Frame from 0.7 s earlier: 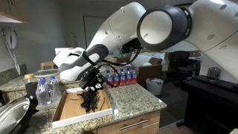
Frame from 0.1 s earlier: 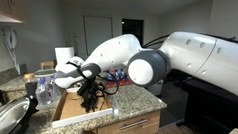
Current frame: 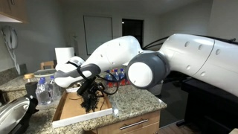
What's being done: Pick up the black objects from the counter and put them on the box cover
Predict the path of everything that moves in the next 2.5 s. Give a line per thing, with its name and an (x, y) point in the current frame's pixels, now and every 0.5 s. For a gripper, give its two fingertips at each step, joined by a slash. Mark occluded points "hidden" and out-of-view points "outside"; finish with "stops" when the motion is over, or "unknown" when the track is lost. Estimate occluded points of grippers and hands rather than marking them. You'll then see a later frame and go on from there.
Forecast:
gripper: (105, 96)/(104, 97) (100, 100)/(99, 100) (98, 96)/(93, 101) (93, 83)/(83, 90) (91, 72)/(79, 79) (96, 69)/(84, 73)

